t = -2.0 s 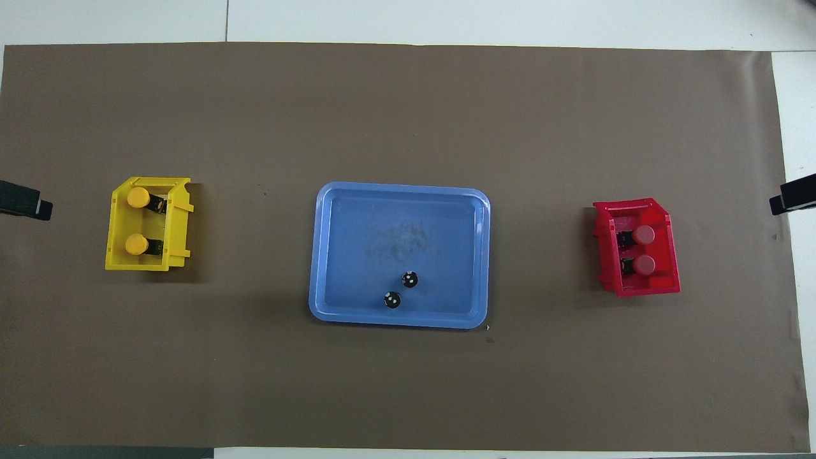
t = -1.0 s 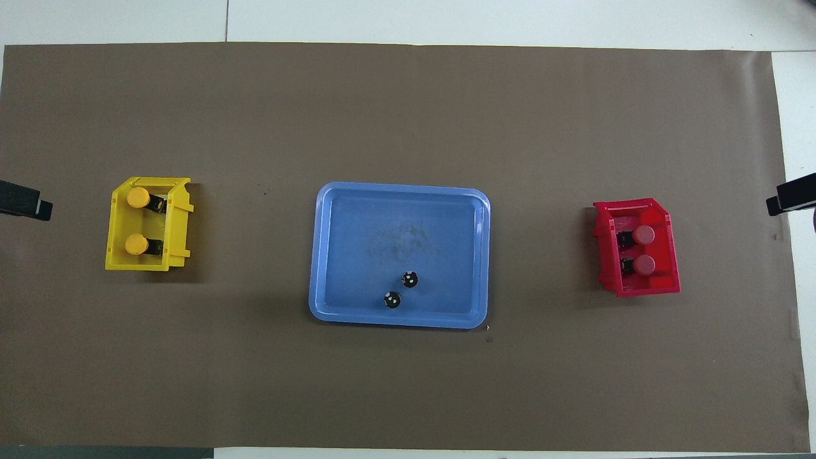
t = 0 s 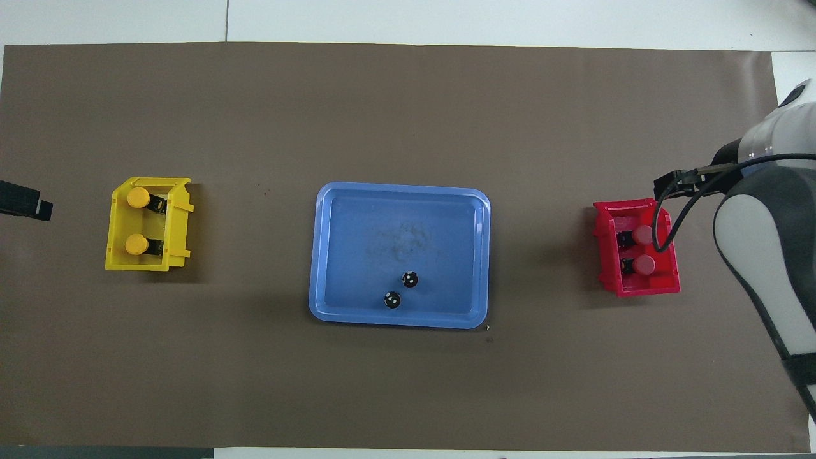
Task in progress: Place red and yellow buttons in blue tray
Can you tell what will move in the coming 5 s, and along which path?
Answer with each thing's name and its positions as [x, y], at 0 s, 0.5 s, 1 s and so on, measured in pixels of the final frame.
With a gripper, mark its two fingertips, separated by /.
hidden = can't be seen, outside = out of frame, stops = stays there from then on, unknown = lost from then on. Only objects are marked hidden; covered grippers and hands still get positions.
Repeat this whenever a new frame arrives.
red button with black base: [636, 236] [636, 236] [636, 236] [637, 236] [625, 231] [524, 217] [437, 205] hidden hidden [416, 223] [416, 223]
robot's left gripper: [41, 210]/outside [41, 210]/outside [44, 210]/outside [41, 210]/outside [45, 210]/outside [42, 215]/outside [42, 216]/outside [60, 213]/outside [119, 193]/[78, 193] [155, 187]/[121, 188] [147, 187]/[113, 189]
robot's right gripper: [701, 190]/[658, 194] [667, 216]/[630, 220] [659, 225]/[625, 228] [651, 235]/[623, 237] [656, 231]/[635, 233] [604, 181]/[580, 184] [448, 209]/[426, 208] [426, 220]/[405, 219] [435, 222]/[397, 219] [604, 186]/[549, 185] [682, 242]/[632, 243]

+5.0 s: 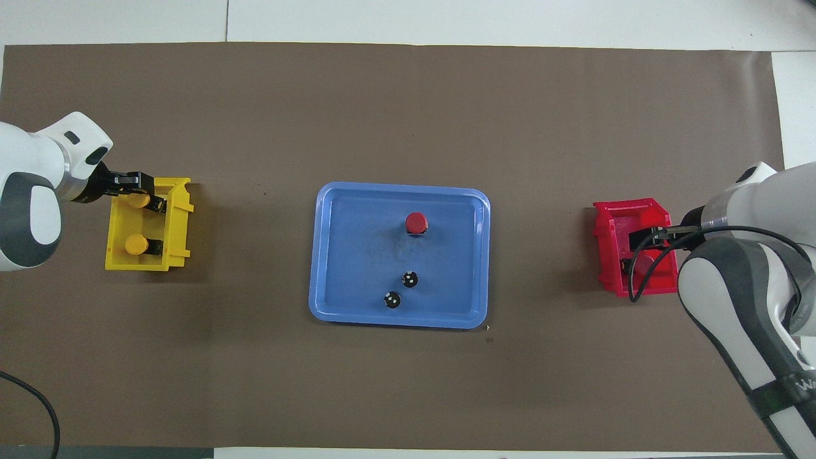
red button with black base: [639, 265] [639, 265] [639, 265] [639, 265] [646, 257] [642, 227] [611, 207] [575, 203] [527, 201] [488, 210] [459, 224]
yellow button with black base: [147, 200] [147, 200] [147, 200] [141, 194] [199, 190] [352, 207] [376, 211] stops
robot's left gripper: [147, 187]/[113, 189] [150, 188]/[117, 189] [158, 195]/[134, 196] [137, 191]/[116, 192] [233, 178]/[211, 182] [371, 199]/[352, 204] [383, 202]/[365, 206] [389, 200]/[354, 208] [351, 183]/[306, 196] [228, 176]/[174, 181] [100, 187]/[38, 186]
robot's right gripper: [682, 243]/[633, 245] [662, 254]/[625, 258] [659, 257]/[629, 261] [654, 262]/[627, 266] [652, 261]/[632, 264] [674, 219]/[652, 223] [615, 210]/[593, 212] [584, 203]/[562, 203] [529, 201]/[507, 200] [486, 214]/[465, 212] [471, 229]/[450, 226]

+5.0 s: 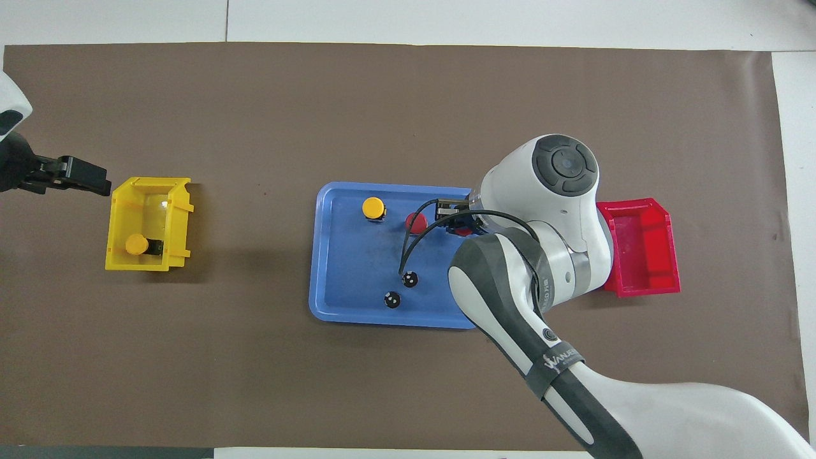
yellow button with black base: [144, 245] [144, 245] [144, 245] [144, 245] [144, 245] [144, 245] [152, 224] [236, 205] [323, 219] [343, 225] [348, 226]
robot's left gripper: [103, 186]/[41, 185] [117, 179]/[60, 179] [142, 206]/[103, 207] [152, 234]/[114, 235] [150, 236]/[114, 237] [148, 241]/[125, 242] [114, 213]/[90, 213] [252, 199]/[230, 199] [332, 212]/[310, 212] [352, 223]/[332, 223] [355, 222]/[334, 222]
robot's right gripper: [471, 229]/[451, 226] [470, 229]/[450, 227] [469, 232]/[437, 229] [523, 200]/[473, 196] [670, 176]/[605, 164] [815, 195]/[741, 192] outside/[765, 200] outside/[765, 207] [814, 208]/[741, 208] [806, 207]/[733, 209] [806, 207]/[733, 209]

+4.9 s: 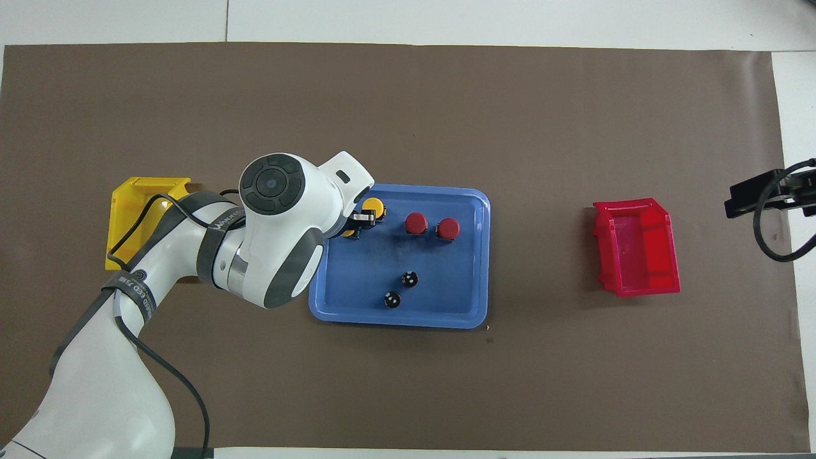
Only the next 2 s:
robot's left gripper: [355, 222]/[335, 222] [358, 224]/[329, 225] [339, 231]/[297, 232] [196, 210]/[136, 212] [77, 201]/[8, 201]

